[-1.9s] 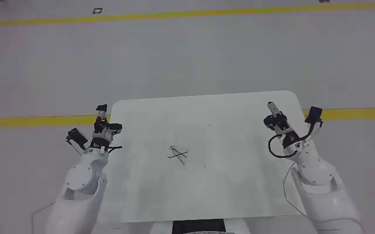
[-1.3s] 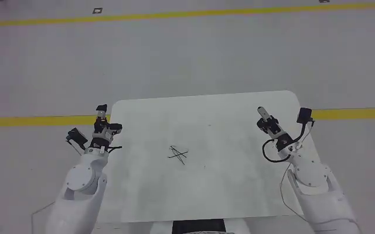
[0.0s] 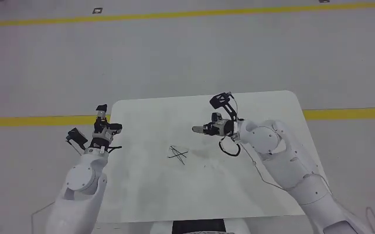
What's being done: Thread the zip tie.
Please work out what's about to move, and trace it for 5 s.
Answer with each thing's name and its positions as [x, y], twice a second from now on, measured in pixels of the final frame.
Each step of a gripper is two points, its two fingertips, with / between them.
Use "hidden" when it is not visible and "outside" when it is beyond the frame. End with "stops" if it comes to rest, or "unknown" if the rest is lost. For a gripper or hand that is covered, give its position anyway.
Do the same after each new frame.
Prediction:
robot's right gripper: [190, 130]/[212, 119] [179, 147]/[200, 133] [170, 161]/[188, 142] [166, 168]/[183, 149] [164, 173]/[180, 148] [165, 173]/[181, 149] [162, 173]/[179, 148] [162, 170]/[180, 147] [160, 171]/[179, 147] [162, 169]/[178, 149] [170, 163]/[177, 155]

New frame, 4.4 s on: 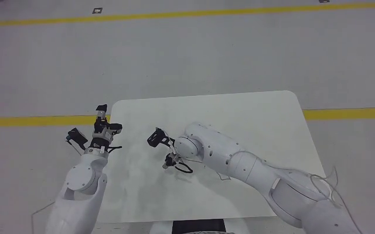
robot's right gripper: [161, 170]/[179, 147] [169, 163]/[178, 154] [173, 162]/[176, 157] [174, 160]/[175, 159] [174, 160]/[176, 158] [175, 160]/[176, 159] [173, 158]/[175, 156] [175, 160]/[178, 157] [177, 158]/[177, 158] stops

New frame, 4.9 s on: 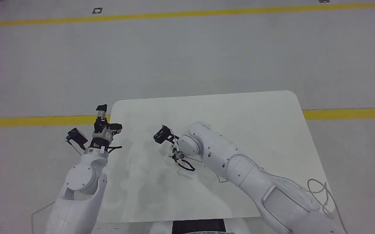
black zip tie: [177, 155] [177, 155] [176, 156] [171, 156] [164, 150] [162, 148] [161, 139] [159, 127] [158, 123] [156, 123] [155, 118]
robot's right gripper: [174, 156]/[175, 156] [176, 160]/[176, 160] [173, 160]/[174, 159] [172, 158]/[172, 158] [162, 152]/[162, 152] [160, 151]/[161, 150] [160, 151]/[160, 151] [158, 130]/[158, 130] [154, 125]/[154, 125] [154, 125]/[154, 125] [153, 121]/[154, 121]

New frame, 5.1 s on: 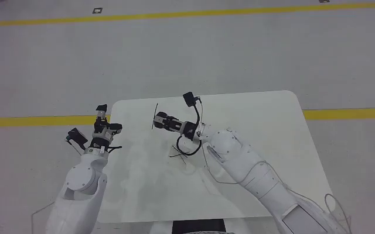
black zip tie: [154, 116] [151, 112] [152, 112] [152, 112] [153, 112] [158, 113] [165, 115] [167, 119] [169, 123] [168, 124] [167, 126]
robot's left gripper: [115, 124]/[100, 104] [115, 124]/[101, 104] [127, 131]/[123, 117] [127, 131]/[124, 117] [127, 131]/[124, 117] [137, 134]/[135, 121] [147, 137]/[146, 125] [150, 138]/[146, 128] [154, 137]/[148, 127] [158, 137]/[154, 126] [158, 137]/[155, 126]
robot's right gripper: [152, 118]/[152, 118] [148, 113]/[148, 113] [150, 113]/[150, 113] [150, 113]/[150, 113] [150, 113]/[150, 113] [157, 114]/[157, 114] [163, 117]/[163, 117] [165, 120]/[165, 120] [167, 123]/[167, 124] [164, 128]/[164, 128] [164, 128]/[164, 128]

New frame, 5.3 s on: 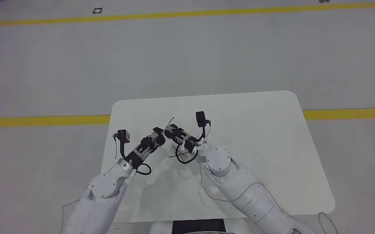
black zip tie: [166, 127] [165, 128] [165, 128] [164, 129] [162, 133] [160, 138] [141, 138] [122, 136] [121, 137] [126, 140] [132, 144]
robot's left gripper: [160, 135]/[158, 128] [160, 134]/[159, 131] [159, 133]/[159, 132] [159, 134]/[159, 133] [158, 135]/[158, 135] [152, 144]/[152, 143] [136, 140]/[136, 140] [111, 141]/[111, 141] [111, 139]/[111, 139] [121, 146]/[121, 145] [125, 144]/[124, 144]
robot's right gripper: [164, 127]/[164, 127] [164, 128]/[164, 128] [163, 129]/[163, 129] [163, 129]/[163, 130] [166, 122]/[174, 137] [168, 129]/[176, 144] stops

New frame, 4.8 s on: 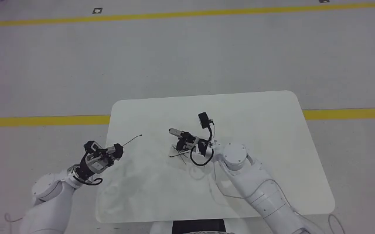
black zip tie: [128, 142] [138, 147] [139, 148] [142, 147] [142, 149] [143, 151] stops
robot's left gripper: [121, 146]/[120, 145] [130, 149]/[130, 149] [131, 151]/[131, 151] [134, 150]/[134, 150] [135, 152]/[135, 152] [137, 155]/[136, 154] stops
robot's right gripper: [168, 129]/[176, 144] [170, 132]/[179, 142] [162, 138]/[173, 145] [162, 136]/[170, 149] [166, 132]/[169, 154] [169, 130]/[169, 157] [168, 131]/[168, 159] [169, 129]/[167, 163] [161, 139]/[160, 150] [159, 142]/[159, 151] [156, 146]/[156, 152]

